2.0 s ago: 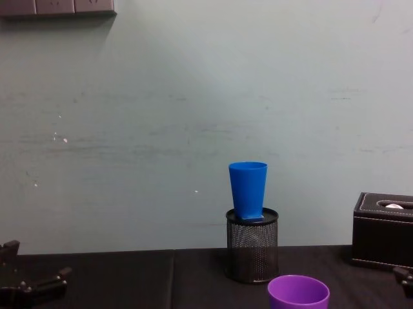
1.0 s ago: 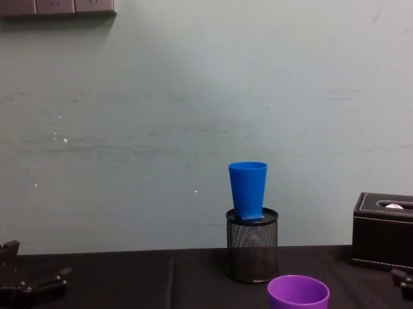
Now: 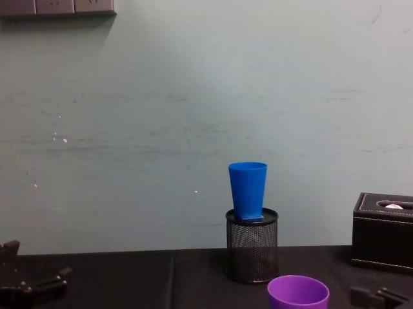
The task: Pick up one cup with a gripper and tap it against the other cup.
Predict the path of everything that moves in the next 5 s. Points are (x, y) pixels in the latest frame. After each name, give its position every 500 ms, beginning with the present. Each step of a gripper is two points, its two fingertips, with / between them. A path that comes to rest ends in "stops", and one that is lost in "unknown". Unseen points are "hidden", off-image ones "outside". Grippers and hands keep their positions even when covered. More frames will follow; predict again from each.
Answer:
purple cup: (298, 297) (298, 297) (298, 297) (298, 297) (298, 297) (296, 290) (294, 262) (291, 235) (290, 218) stops
robot's right gripper: outside/(352, 296) outside/(321, 292) outside/(304, 284) outside/(300, 284) outside/(297, 286) (269, 297)/(295, 274) (268, 245)/(294, 227) (265, 206)/(291, 191) (262, 201)/(288, 187) stops

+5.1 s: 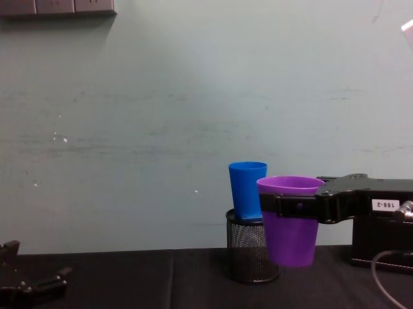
purple cup: (290, 220) (290, 220) (282, 206) (262, 173) (253, 170) (252, 169) (251, 167) (251, 165) (253, 164) stops
robot's right gripper: (262, 202)/(289, 188) (262, 202)/(289, 188) (257, 194)/(283, 181) (237, 154)/(263, 145) (231, 153)/(256, 147) (231, 154)/(255, 148) (231, 152)/(255, 145) (230, 151)/(255, 143) (232, 149)/(256, 142) stops

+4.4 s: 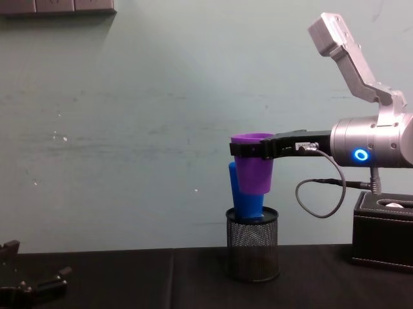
purple cup: (254, 164) (254, 162) (254, 162) (253, 161) (253, 161) (253, 161) (253, 161) (252, 162) (251, 167) (254, 181) (254, 199)
robot's right gripper: (233, 149)/(257, 142) (234, 148)/(258, 140) (233, 148)/(258, 141) (234, 147)/(258, 140) (233, 147)/(257, 140) (233, 147)/(258, 141) (233, 147)/(258, 140) (232, 146)/(256, 139) (228, 148)/(252, 141) (230, 163)/(254, 154) (228, 182)/(252, 169)

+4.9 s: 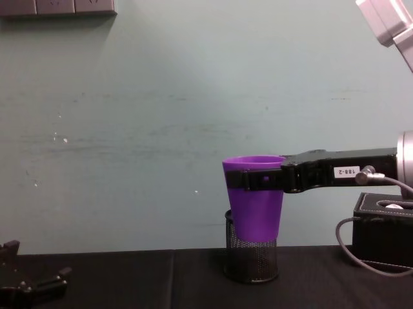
purple cup: (255, 197) (252, 209) (253, 211) (253, 211) (253, 210) (255, 215) (263, 243) (270, 271) (277, 293) (278, 295) (278, 297)
robot's right gripper: (229, 180)/(253, 168) (224, 192)/(247, 178) (225, 194)/(249, 180) (225, 193)/(249, 179) (225, 192)/(249, 178) (225, 192)/(249, 179) (232, 223)/(256, 208) (249, 282)/(272, 261) (251, 305)/(273, 281) outside/(272, 286) outside/(277, 282)

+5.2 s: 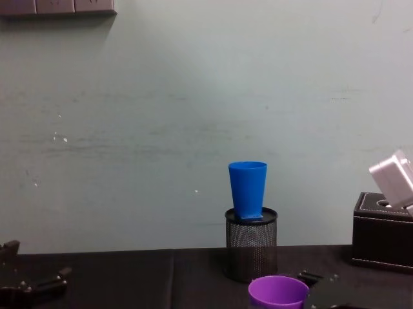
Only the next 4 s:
robot's right gripper: outside/(277, 282) (263, 234)/(298, 214) (325, 251)/(372, 241) (322, 256)/(368, 246) stops

